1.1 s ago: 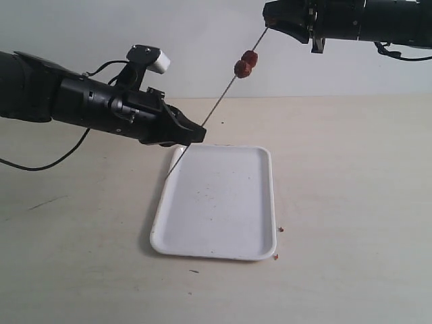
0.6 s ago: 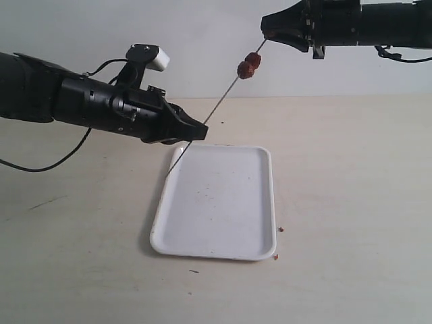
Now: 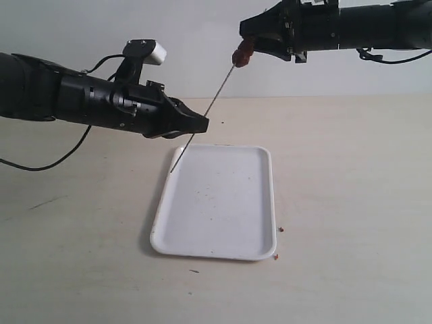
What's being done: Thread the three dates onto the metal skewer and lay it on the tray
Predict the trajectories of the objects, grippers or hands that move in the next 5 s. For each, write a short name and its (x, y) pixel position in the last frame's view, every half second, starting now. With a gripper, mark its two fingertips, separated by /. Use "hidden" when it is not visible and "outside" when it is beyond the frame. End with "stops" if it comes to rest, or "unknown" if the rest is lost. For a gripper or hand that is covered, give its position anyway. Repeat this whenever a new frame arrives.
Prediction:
thin metal skewer: (212, 103) (206, 149) (202, 190) (205, 200) (208, 208) stops
red date: (240, 59) (229, 111) (221, 158) (219, 166) (218, 173) stops
red date: (246, 49) (234, 103) (224, 150) (223, 158) (221, 165) stops
red date: (250, 40) (236, 93) (224, 140) (222, 150) (219, 158) stops
robot's left gripper: (205, 124)/(206, 124) (195, 148)/(196, 148) (196, 210)/(198, 210) (199, 211)/(208, 207) (190, 191)/(207, 187) (123, 128)/(124, 128) outside outside stops
robot's right gripper: (237, 28)/(245, 45) (289, 44)/(304, 56) (294, 15)/(319, 14) outside outside (341, 66)/(341, 66) outside outside outside outside outside

